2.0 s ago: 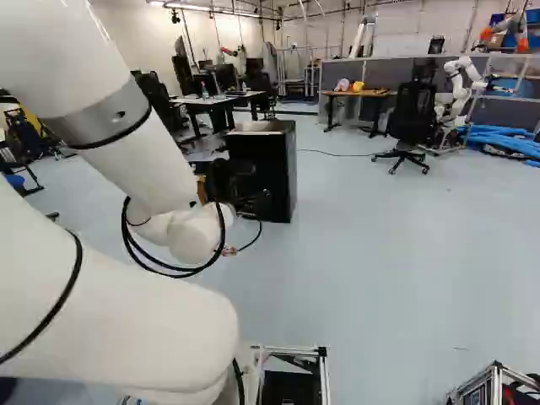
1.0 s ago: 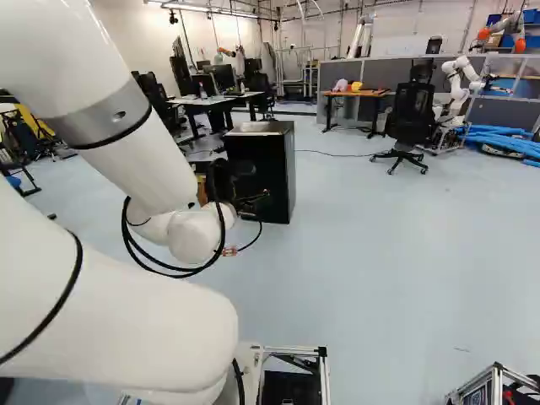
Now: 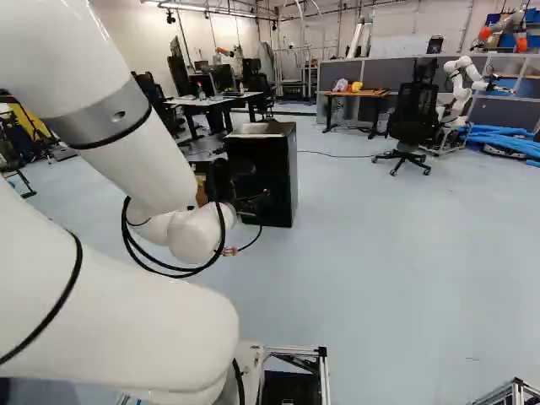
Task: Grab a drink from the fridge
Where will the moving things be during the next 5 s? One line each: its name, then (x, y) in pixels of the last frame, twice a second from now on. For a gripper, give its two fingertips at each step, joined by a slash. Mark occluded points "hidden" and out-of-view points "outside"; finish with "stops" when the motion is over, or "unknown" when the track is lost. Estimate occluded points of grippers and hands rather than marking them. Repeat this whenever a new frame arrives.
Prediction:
black mini fridge door: (260, 182) (262, 184) (263, 186) (267, 189) (271, 192) (269, 194) (262, 198) (264, 201) (268, 205) (273, 208) (278, 213)

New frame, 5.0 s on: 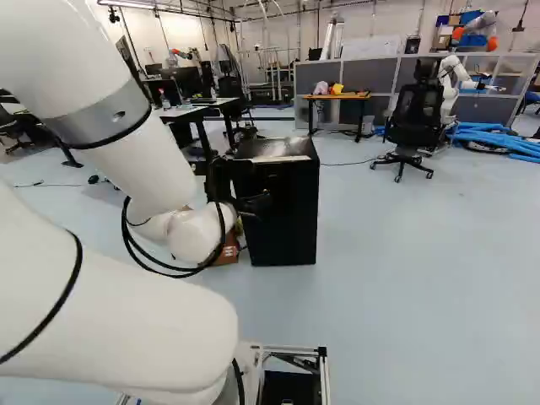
black mini fridge door: (278, 213) (285, 218) (292, 223) (295, 225) (299, 227) stops
black gripper with orange fingertips: (268, 192)/(240, 185) (268, 192)/(240, 185) (268, 192)/(240, 185) (268, 192)/(240, 185) (268, 192)/(240, 185) (268, 192)/(240, 185) (267, 192)/(239, 184) (266, 192)/(237, 183) (265, 191)/(235, 183) (262, 191)/(230, 182) (259, 191)/(226, 182)

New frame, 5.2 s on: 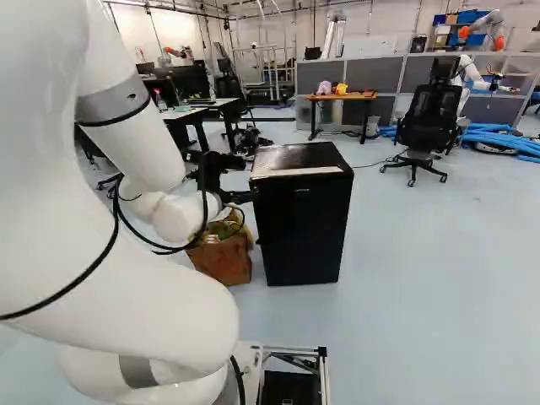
black gripper with orange fingertips: (257, 191)/(224, 181) (255, 193)/(221, 184) (253, 198)/(220, 187) (252, 199)/(221, 188) (255, 198)/(225, 187) (257, 198)/(229, 188) (259, 199)/(233, 189) (261, 199)/(236, 189) (261, 198)/(238, 187) (263, 196)/(240, 185) (266, 195)/(244, 183)

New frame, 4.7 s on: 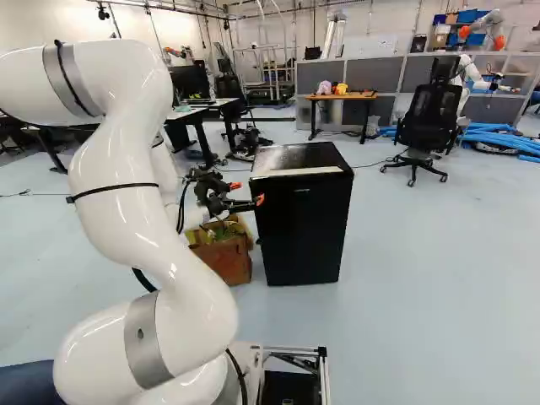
black mini fridge door: (302, 230) (302, 230) (302, 230) (302, 230) (302, 230) (302, 230) (302, 234) (303, 237) stops
black gripper with orange fingertips: (264, 196)/(241, 185) (267, 195)/(246, 182) (270, 193)/(250, 181) (272, 193)/(251, 180) (273, 193)/(252, 180) (274, 195)/(253, 180) (274, 202)/(252, 188) (274, 211)/(252, 195) (274, 215)/(252, 198) (276, 218)/(254, 199) (277, 221)/(256, 201)

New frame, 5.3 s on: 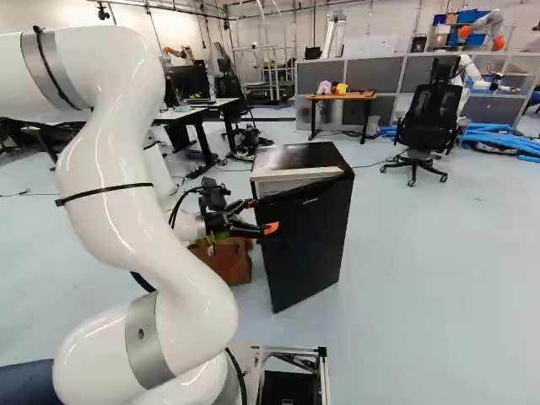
black mini fridge door: (304, 242) (306, 245) (308, 247) (311, 250) (314, 253) (318, 255) (322, 258) (327, 260) (331, 261) (339, 263) (348, 264)
black gripper with orange fingertips: (278, 224)/(257, 202) (280, 228)/(263, 204) (281, 235)/(269, 206) (282, 244)/(275, 211) (283, 253)/(282, 218) (284, 262)/(290, 224) (289, 267)/(301, 227) (298, 264)/(313, 225) (310, 259)/(326, 223) (321, 258)/(339, 222) (332, 257)/(355, 223)

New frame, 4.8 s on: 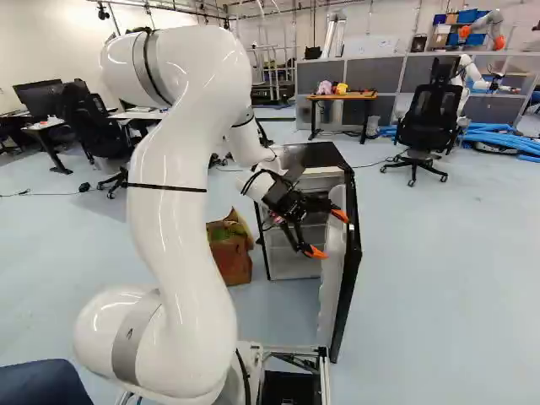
black mini fridge door: (344, 264) (354, 265) (363, 265) (371, 264) (379, 263) (384, 262) stops
black gripper with orange fingertips: (328, 257)/(348, 222) (337, 257)/(364, 224) (348, 258)/(377, 224) (359, 256)/(391, 224) (368, 252)/(402, 222) (373, 249)/(407, 219) (378, 241)/(401, 209) (384, 232)/(394, 196) (390, 223)/(386, 184) (378, 213)/(363, 179) (360, 206)/(336, 180)

